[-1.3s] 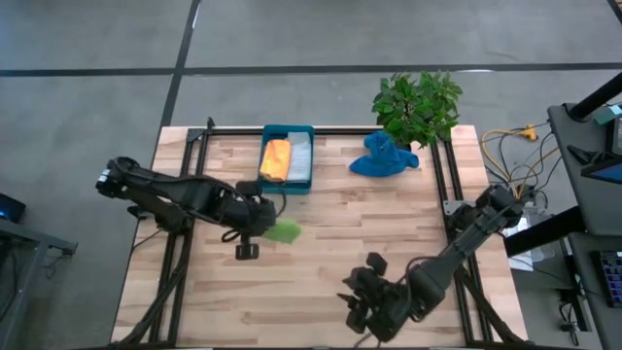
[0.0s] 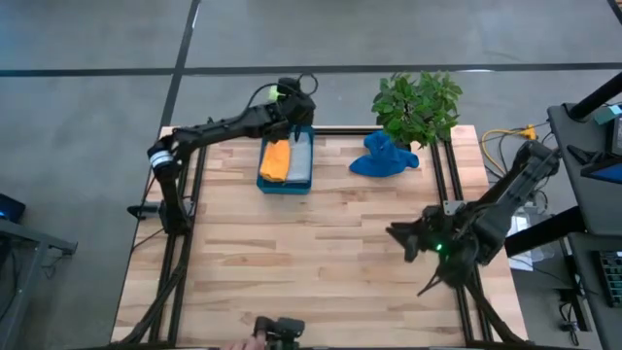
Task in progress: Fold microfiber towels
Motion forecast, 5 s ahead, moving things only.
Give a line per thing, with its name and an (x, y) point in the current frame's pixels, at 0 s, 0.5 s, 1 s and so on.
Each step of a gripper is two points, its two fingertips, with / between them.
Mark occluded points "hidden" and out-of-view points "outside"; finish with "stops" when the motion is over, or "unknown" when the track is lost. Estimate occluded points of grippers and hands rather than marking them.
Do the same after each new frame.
green microfiber towel: (282, 100) (281, 119) (280, 138) (279, 153) stops
robot's left gripper: (288, 99)/(288, 99) (276, 127)/(276, 127) (276, 154)/(276, 154) (278, 160)/(277, 163) (277, 151)/(277, 167) (280, 148)/(283, 159) (286, 147)/(288, 154) (288, 163)/(289, 170) (287, 170)/(289, 176) (288, 172)/(290, 179) (289, 177)/(291, 184)
robot's right gripper: (385, 229)/(390, 225) (395, 212)/(399, 209) (392, 215)/(396, 212) (391, 217)/(394, 214) (390, 218)/(394, 215) (390, 218)/(393, 215) (388, 213)/(392, 208) (397, 180)/(408, 177) (390, 166)/(402, 161) (376, 159)/(388, 153) (377, 150)/(378, 150)

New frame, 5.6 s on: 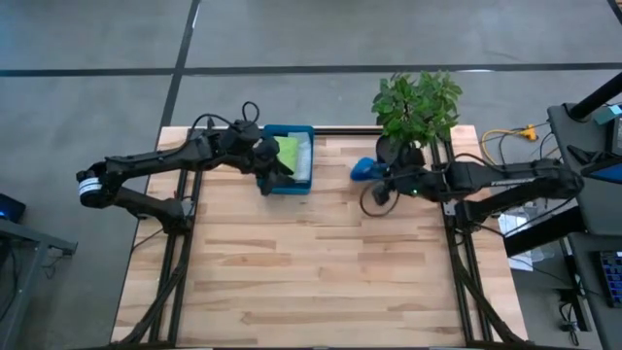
blue microfiber towel: (376, 171) (348, 209) (345, 210) (344, 209) (341, 210) (339, 213) (341, 217) (334, 215) (331, 207) (335, 190) (337, 185)
robot's left gripper: (293, 174)/(294, 181) (322, 182)/(321, 189) (332, 186)/(336, 199) (329, 183)/(336, 197) (331, 189)/(336, 204) (328, 193)/(332, 208) (338, 203)/(338, 206) (302, 199)/(302, 199) (292, 187)/(292, 187) (297, 167)/(297, 167) (298, 167)/(298, 167)
robot's right gripper: (376, 167)/(376, 167) (364, 175)/(364, 175) (356, 186)/(357, 186) (352, 185)/(352, 185) (349, 184)/(349, 184) (349, 186)/(349, 186) (350, 189)/(350, 189) (367, 201)/(367, 201) (369, 206)/(369, 206) (377, 174)/(378, 174) (379, 176)/(379, 176)

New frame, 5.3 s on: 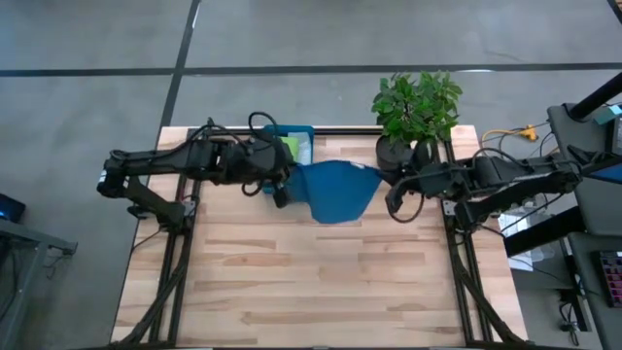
blue microfiber towel: (337, 190) (328, 182) (323, 178) (328, 204) (334, 230) (337, 248) (336, 253) (336, 255) (337, 256) (337, 256) (337, 262)
robot's left gripper: (300, 166)/(300, 166) (288, 158)/(288, 158) (278, 161)/(278, 161) (274, 254)/(274, 254) (284, 278)/(284, 278) (306, 282)/(306, 282) (290, 291)/(290, 291) (298, 294)/(297, 300) (301, 297)/(298, 310) (300, 292)/(298, 300) (290, 295)/(290, 295)
robot's right gripper: (376, 173)/(376, 172) (375, 171)/(375, 171) (373, 167)/(373, 167) (373, 252)/(373, 252) (376, 279)/(376, 279) (376, 282)/(376, 282) (376, 282)/(376, 282) (375, 284)/(375, 284) (373, 290)/(373, 290) stops

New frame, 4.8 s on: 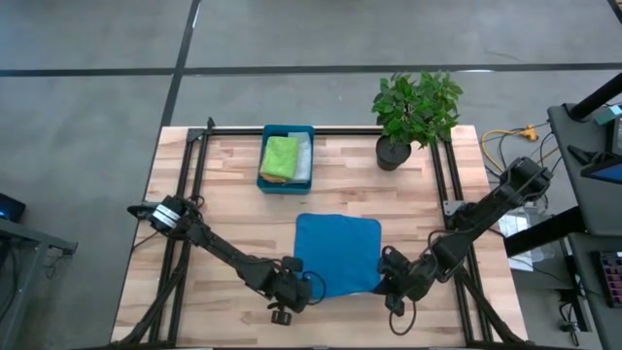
blue microfiber towel: (337, 256) (336, 268) (334, 268) (335, 263) stops
robot's left gripper: (295, 296)/(295, 296) (287, 307)/(287, 307) (287, 278)/(287, 278) (295, 256)/(295, 256) (299, 250)/(299, 250) (301, 235)/(301, 235) (294, 228)/(294, 236) (303, 247)/(306, 253) (308, 250)/(311, 256) (308, 257)/(310, 264) (310, 242)/(311, 250)
robot's right gripper: (374, 292)/(374, 292) (383, 303)/(383, 303) (378, 286)/(378, 286) (381, 266)/(381, 266) (379, 258)/(379, 258) (380, 251)/(382, 250) (369, 251)/(371, 247) (377, 273)/(377, 270) (372, 270)/(373, 268) (368, 269)/(369, 267) (361, 277)/(363, 275)

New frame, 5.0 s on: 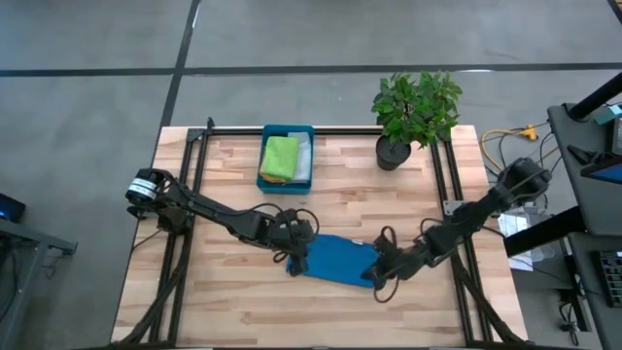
blue microfiber towel: (332, 260) (331, 259) (327, 256) (323, 255) (323, 257) (323, 268) (323, 274) (319, 277) stops
robot's left gripper: (310, 242)/(311, 250) (296, 252)/(296, 252) (296, 263)/(296, 263) (298, 268)/(298, 268) (295, 251)/(295, 251) (301, 287)/(301, 287) (308, 277)/(308, 277) (296, 267)/(296, 267) (298, 284)/(298, 284) (288, 303)/(288, 303) (292, 324)/(286, 334)
robot's right gripper: (361, 277)/(363, 275) (365, 268)/(367, 267) (357, 252)/(359, 250) (339, 244)/(340, 242) (350, 265)/(351, 264) (349, 251)/(350, 250) (344, 258)/(345, 256) (346, 269)/(347, 268) (337, 250)/(338, 249) (342, 267)/(343, 265) (350, 282)/(350, 281)

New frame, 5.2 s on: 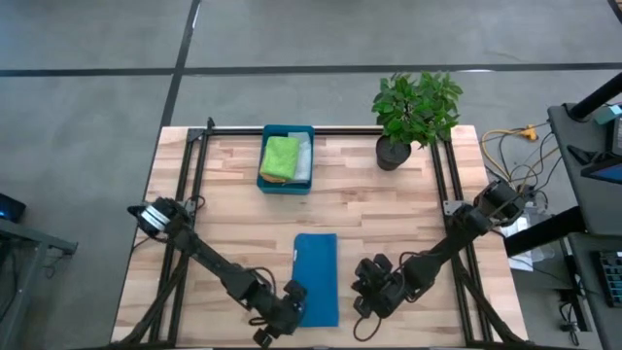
blue microfiber towel: (315, 280) (315, 279) (315, 279) (316, 281) (315, 282) (315, 282) (314, 289) (313, 297) (311, 301) (306, 293) (304, 288)
robot's left gripper: (299, 323)/(292, 334) (295, 312)/(292, 319) (302, 320)/(302, 320) (305, 324)/(305, 324) (306, 325)/(306, 325) (306, 325)/(306, 325) (305, 326)/(305, 326) (301, 346)/(301, 346) (295, 343)/(295, 343) (288, 318)/(288, 318) (284, 296)/(284, 296)
robot's right gripper: (352, 286)/(352, 284) (359, 300)/(360, 298) (348, 320)/(349, 318) (344, 328)/(342, 322) (343, 327)/(337, 313) (342, 334)/(335, 322) (338, 328)/(336, 326) (340, 335)/(340, 335) (335, 339)/(335, 339) (325, 312)/(324, 312) (325, 293)/(325, 293)

